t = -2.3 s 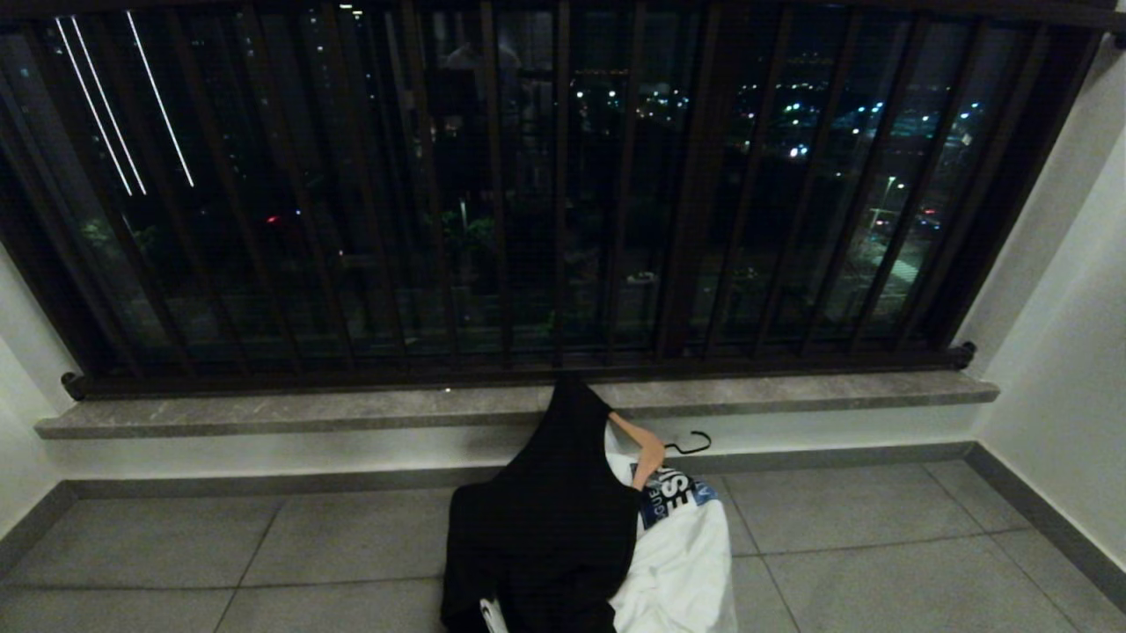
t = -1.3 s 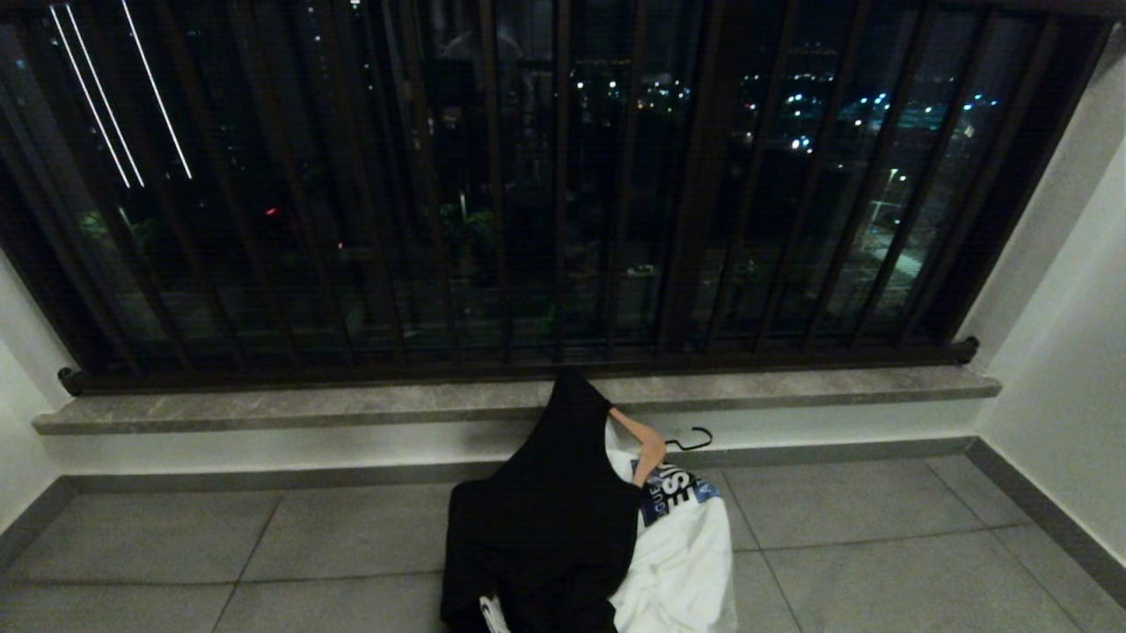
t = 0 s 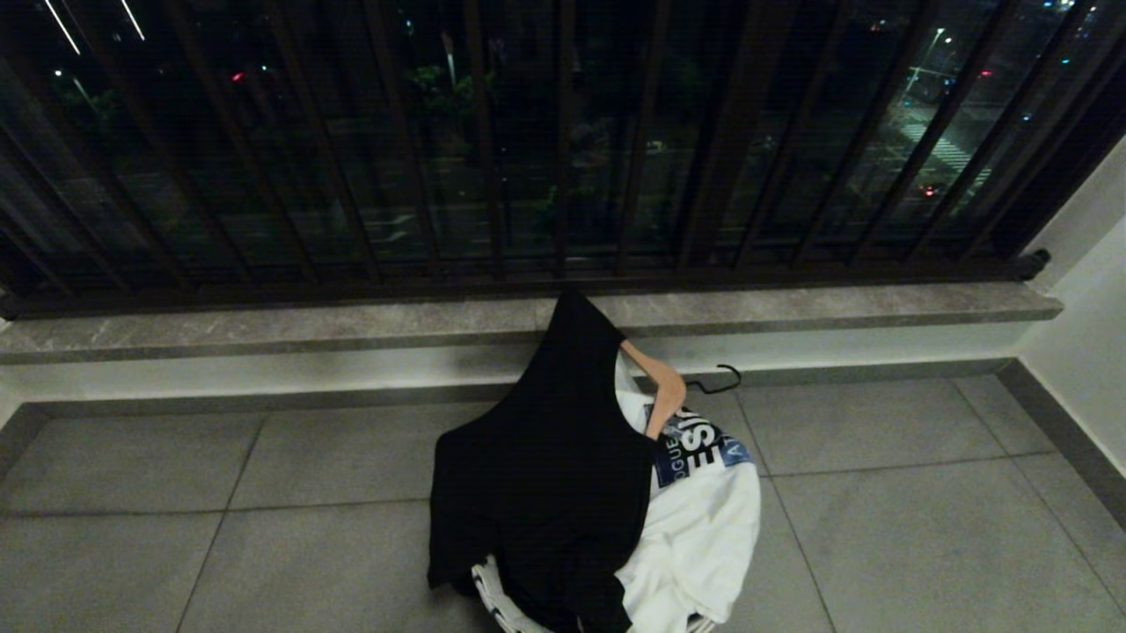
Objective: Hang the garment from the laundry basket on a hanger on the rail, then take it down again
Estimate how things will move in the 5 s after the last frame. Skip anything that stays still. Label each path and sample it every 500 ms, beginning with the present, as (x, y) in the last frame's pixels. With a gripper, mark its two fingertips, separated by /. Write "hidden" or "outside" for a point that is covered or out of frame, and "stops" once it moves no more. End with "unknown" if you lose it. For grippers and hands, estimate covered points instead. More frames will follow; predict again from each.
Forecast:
black T-shirt on wooden hanger: (549, 475) (545, 457) (542, 440) stops
robot's left gripper: outside outside outside outside outside outside outside (222, 455)/(225, 456) (500, 397)/(503, 398) (636, 393)/(639, 394) (684, 396)/(686, 397)

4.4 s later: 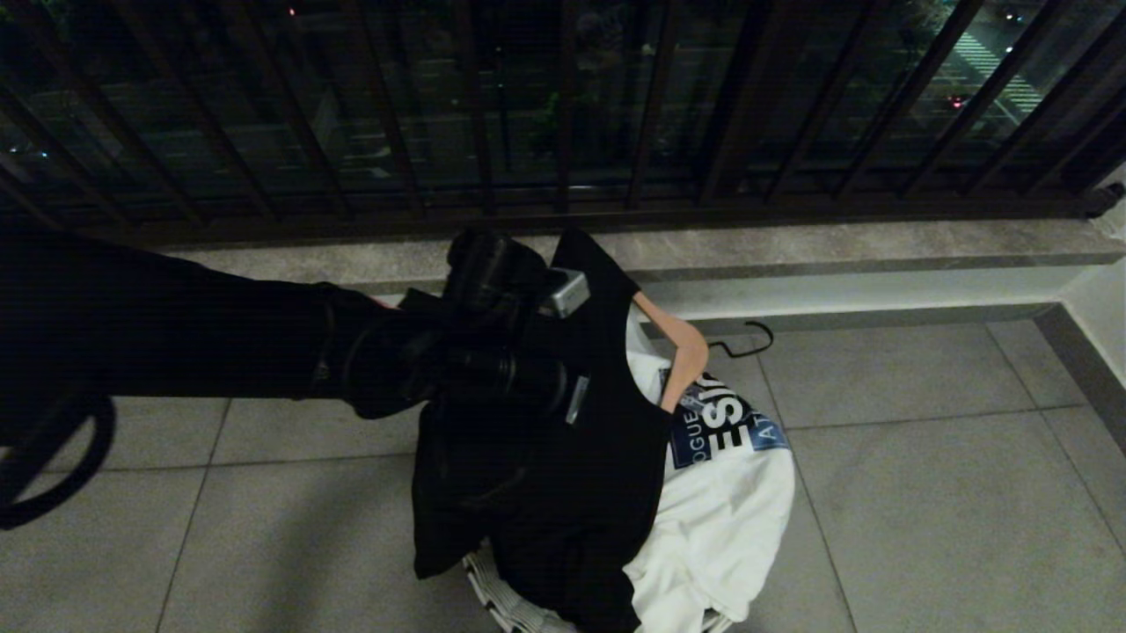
robot's left gripper: (615, 392)/(617, 393) (683, 397)/(685, 399) (710, 413)/(712, 415) (701, 387)/(725, 403) (686, 378)/(738, 414) (669, 371)/(728, 412) (666, 368)/(728, 411) (672, 373)/(733, 418) (694, 385)/(711, 399) (696, 385)/(710, 397) (703, 362)/(720, 371)

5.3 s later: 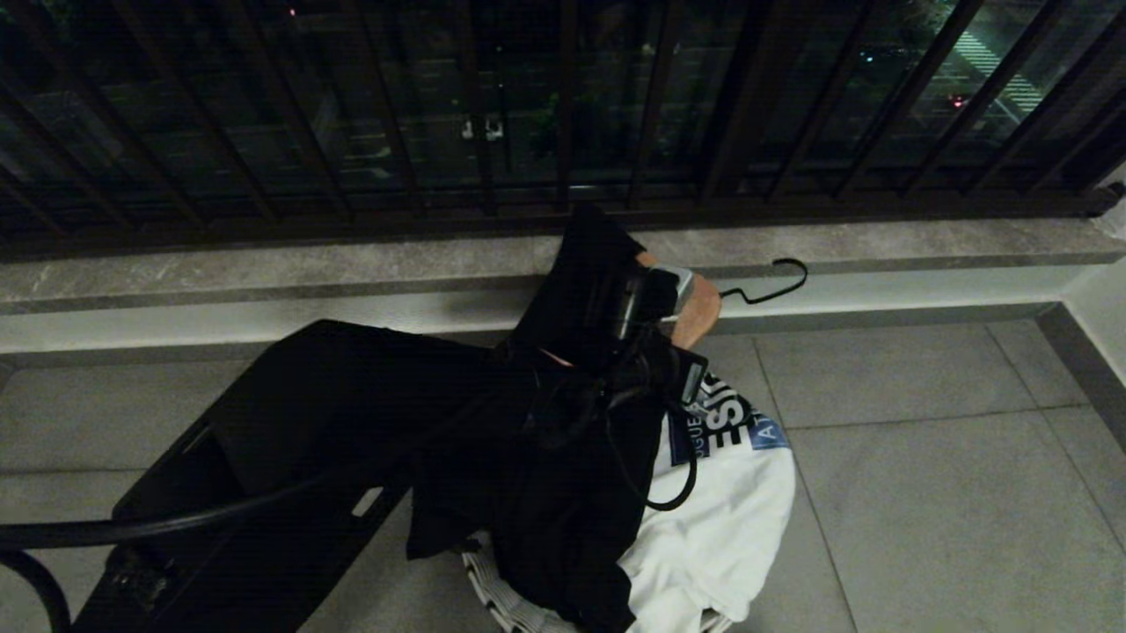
black T-shirt on wooden hanger: (545, 426) (539, 416) (516, 393) (437, 387) (324, 387) (199, 387) (180, 394) (169, 401) (158, 406) (155, 429) (158, 454)
robot's left gripper: (702, 348)/(720, 355) (690, 323)/(710, 328) (631, 277)/(653, 277) (507, 204)/(528, 194) (288, 180)/(290, 154) outside outside stops

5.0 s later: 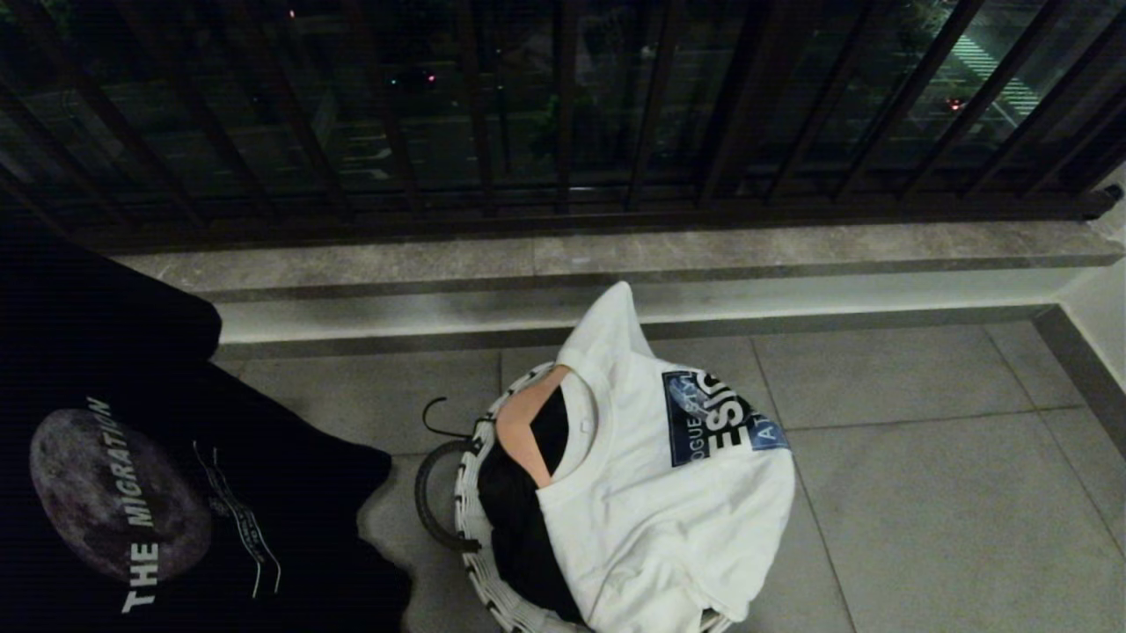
black T-shirt on wooden hanger: (158, 454) (129, 506) (105, 539) (113, 539) (117, 548) (111, 547) (109, 542) (89, 573) (44, 607) hidden hidden

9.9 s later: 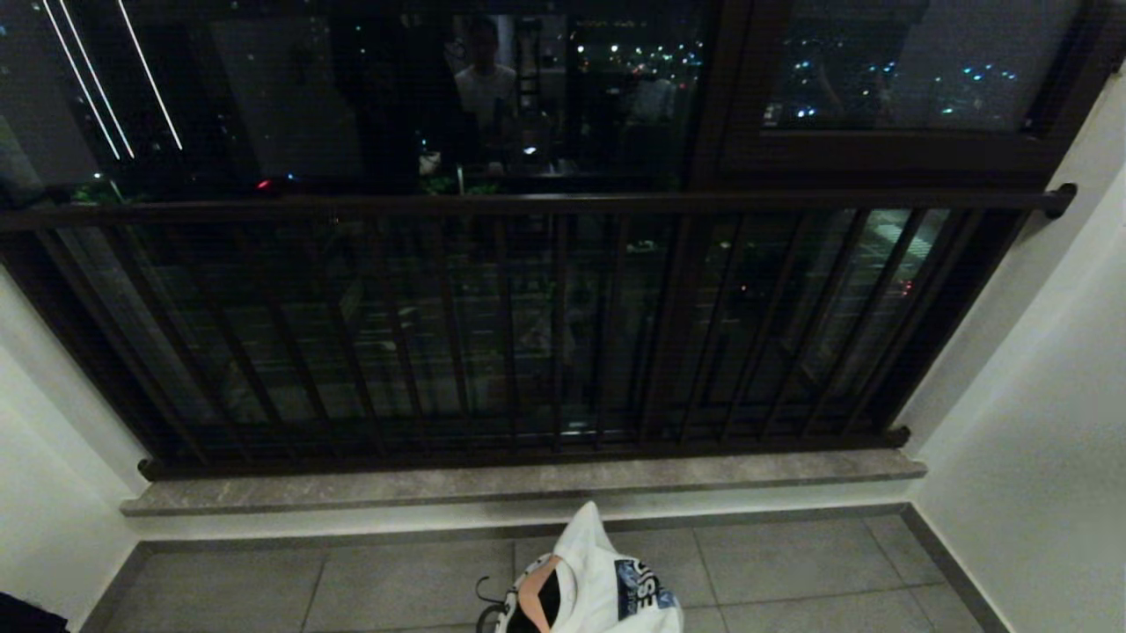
black T-shirt on wooden hanger: (25, 615) (13, 621) (6, 625) (8, 625) (9, 626) hidden (11, 624) (18, 619) (29, 608) (43, 592) (61, 561)

